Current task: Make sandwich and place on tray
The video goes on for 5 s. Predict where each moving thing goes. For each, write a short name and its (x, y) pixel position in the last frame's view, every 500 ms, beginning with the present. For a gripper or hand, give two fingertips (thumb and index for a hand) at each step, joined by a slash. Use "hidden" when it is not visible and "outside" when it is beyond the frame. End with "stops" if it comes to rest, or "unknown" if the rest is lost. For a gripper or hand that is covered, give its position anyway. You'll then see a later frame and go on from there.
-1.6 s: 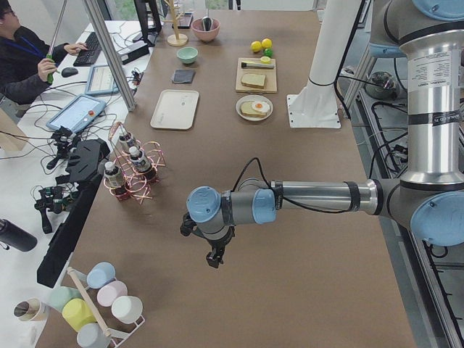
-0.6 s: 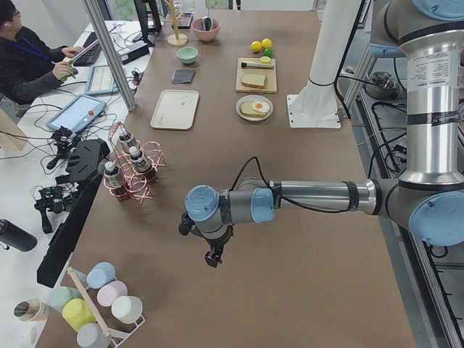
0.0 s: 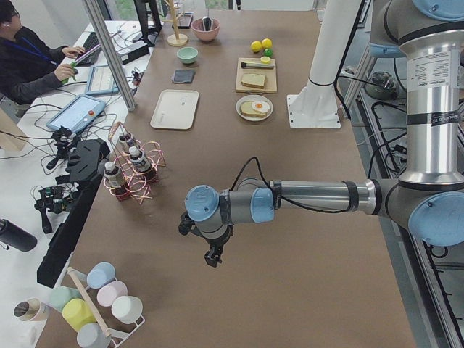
hand on the left: (70, 66)/(77, 72) (56, 51)/(62, 52) (42, 36)/(48, 33) (25, 35)/(29, 29) (9, 35)/(9, 28) (2, 35)/(1, 27) stops
robot's left gripper: (219, 260)/(230, 236) (213, 256)/(225, 232) (204, 251)/(217, 227) (186, 235)/(201, 213) (175, 205)/(191, 186) (181, 179)/(193, 160) (201, 158)/(208, 139) (221, 142)/(225, 124) (237, 130)/(240, 114) (241, 127)/(244, 111) (241, 127)/(245, 111)
robot's right gripper: (241, 8)/(239, 1) (241, 8)/(240, 1) (240, 8)/(239, 2) (235, 5)/outside (231, 3)/outside (229, 10)/(226, 6) (228, 28)/(227, 22) (234, 49)/(235, 43) (243, 64)/(245, 59) (251, 73)/(253, 67) (256, 77)/(258, 73)

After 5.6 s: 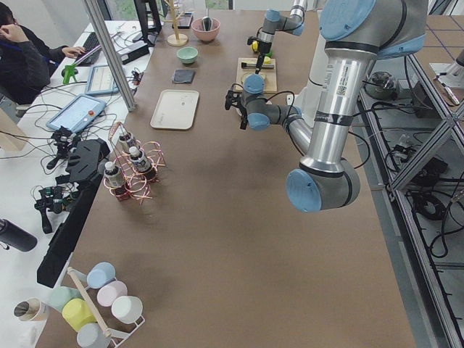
robot's right gripper: (257, 75)/(259, 71) (257, 76)/(259, 73) (259, 78)/(261, 75) (260, 78)/(260, 77) (256, 71)/(256, 71) (253, 76)/(253, 76) (257, 92)/(257, 92) (262, 99)/(262, 99) (262, 100)/(262, 99) (248, 86)/(249, 82) (233, 63)/(234, 56)

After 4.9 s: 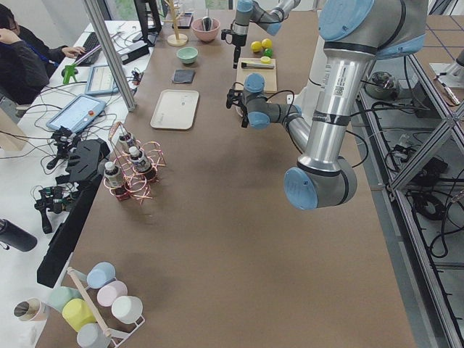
round white plate: (254, 108) (254, 108) (254, 108) (254, 108) (254, 108) (255, 108) (256, 107) (243, 104) (226, 100) (198, 99) (171, 99)
bread slice with fried egg: hidden hidden hidden hidden hidden (255, 109) (256, 108) hidden hidden hidden (170, 101)
hand on the left: (2, 36)/(1, 30) (2, 36)/(1, 30) (2, 37)/(1, 31) (3, 34)/(3, 27) (5, 31)/(5, 23) (6, 30)/(6, 22) (4, 30)/(2, 21) (5, 30)/(4, 21) (7, 30)/(7, 20) stops
robot's left gripper: (244, 126)/(248, 110) (246, 125)/(250, 110) (245, 122)/(248, 108) (246, 124)/(249, 110) (250, 125)/(252, 117) (253, 123)/(254, 119) (254, 122)/(254, 120) (247, 118)/(247, 117) (225, 114)/(225, 114) (190, 114)/(190, 114) (166, 111)/(166, 111)
robot's right gripper: (235, 69)/(236, 63) (233, 43)/(232, 36) (237, 18)/(234, 11) (239, 7)/(237, 0) stops

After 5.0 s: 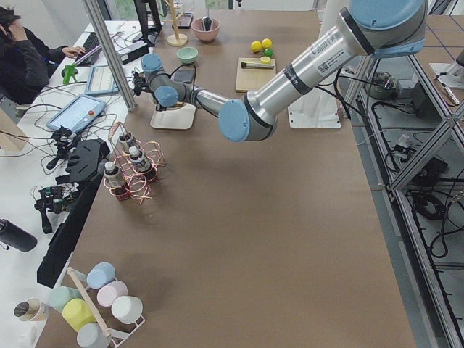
robot's left gripper: (166, 111)/(166, 111) (166, 111)/(167, 111) (171, 110)/(171, 109) (168, 113)/(172, 102) (183, 118)/(188, 103) (208, 139)/(213, 123) (202, 178)/(213, 161) (195, 223)/(212, 203) (209, 265)/(223, 241) (215, 274)/(228, 249) (222, 281)/(233, 255)

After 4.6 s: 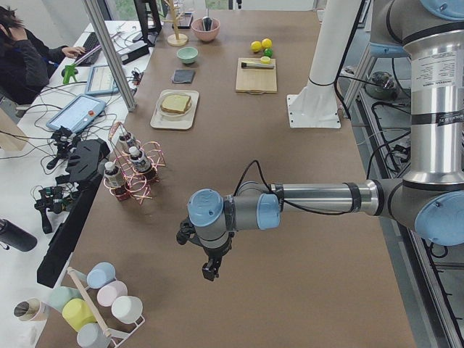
hand on the left: (11, 33)/(9, 25) (11, 34)/(9, 25) (12, 34)/(9, 25) (9, 31)/(12, 21) (6, 27)/(14, 17) (8, 27)/(14, 16) (11, 26)/(15, 16) (16, 25)/(19, 16) (33, 22)/(39, 14) (28, 25)/(35, 17) (15, 30)/(23, 23)
robot's left gripper: (216, 275)/(228, 250) (223, 282)/(234, 256) stops

